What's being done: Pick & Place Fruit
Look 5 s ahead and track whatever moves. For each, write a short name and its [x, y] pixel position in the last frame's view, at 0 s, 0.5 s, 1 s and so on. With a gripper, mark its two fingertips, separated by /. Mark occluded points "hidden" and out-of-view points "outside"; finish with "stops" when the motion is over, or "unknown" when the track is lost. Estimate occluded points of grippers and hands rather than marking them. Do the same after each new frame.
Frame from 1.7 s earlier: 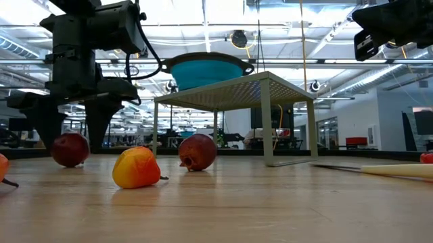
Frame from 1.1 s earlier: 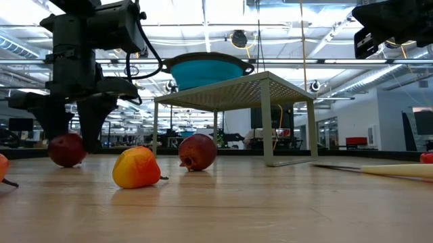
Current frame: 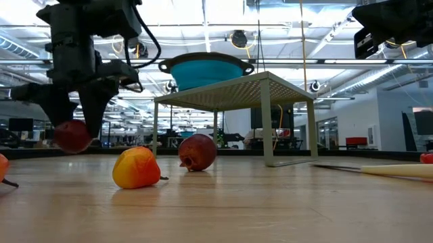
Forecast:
dark red pomegranate: [72, 136] [86, 105] [99, 75] [120, 40] [161, 0] hidden hidden hidden hidden hidden [173, 6]
robot's left gripper: [69, 141]/[90, 137] [79, 103]/[99, 93] [81, 86]/[100, 74] [132, 52]/[143, 32] outside outside outside outside outside outside [174, 5]/outside

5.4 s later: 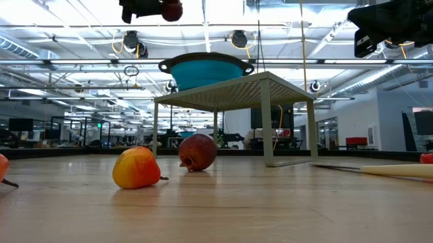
dark red pomegranate: [172, 11] [181, 8] [191, 24] [198, 37] hidden hidden hidden hidden hidden hidden hidden
robot's left gripper: [173, 8]/outside [184, 6]/[189, 0] [194, 19]/[200, 15] [200, 42]/[206, 38] [205, 64]/[211, 60] [205, 72]/[211, 69] [203, 73]/[209, 70] [202, 74]/[210, 69] [198, 55]/[206, 49] [196, 17]/[202, 6] [194, 8]/outside

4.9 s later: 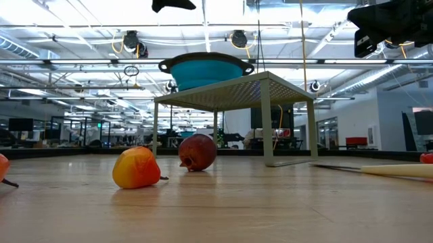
robot's left gripper: [195, 8]/outside [193, 5]/outside outside outside outside outside outside outside outside outside outside
robot's right gripper: [350, 15]/[350, 15] [350, 15]/[350, 15] [350, 15]/[350, 15] [350, 15]/[350, 15] [350, 15]/[350, 15] [350, 15]/[350, 15] [350, 15]/[350, 15] [350, 15]/[350, 15] [350, 18]/[350, 18] [351, 29]/[351, 29] [352, 35]/[352, 35]

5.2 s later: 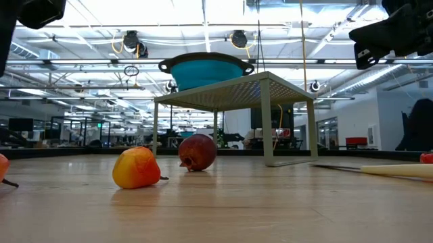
yellow-orange pear: hidden hidden hidden hidden hidden hidden hidden hidden [7, 46] [49, 19] [98, 9]
robot's left gripper: outside outside outside outside outside outside outside outside outside/[12, 44] [38, 32]/[57, 21] [87, 31]/[99, 18]

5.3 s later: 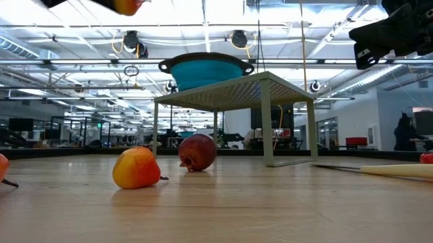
yellow-orange pear: [128, 3] [156, 0] hidden hidden hidden hidden hidden [166, 0] [174, 21] [190, 38] [201, 49]
robot's left gripper: [130, 11]/outside outside outside outside outside outside outside outside [175, 23]/[184, 19] [192, 38]/[200, 34] [202, 53]/[208, 49]

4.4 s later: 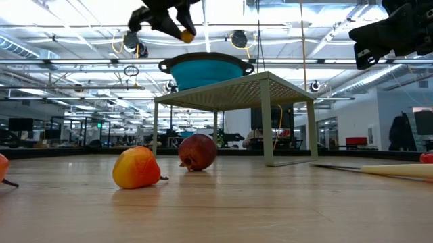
yellow-orange pear: [187, 36] [201, 49] hidden hidden hidden hidden hidden hidden hidden hidden hidden
robot's left gripper: [186, 37]/[195, 34] [201, 49]/[208, 46] [200, 62]/[206, 57] [194, 70]/[200, 66] [194, 70]/[200, 66] [190, 73]/[200, 68] [200, 48]/[210, 39] [213, 18]/[222, 4] outside outside outside

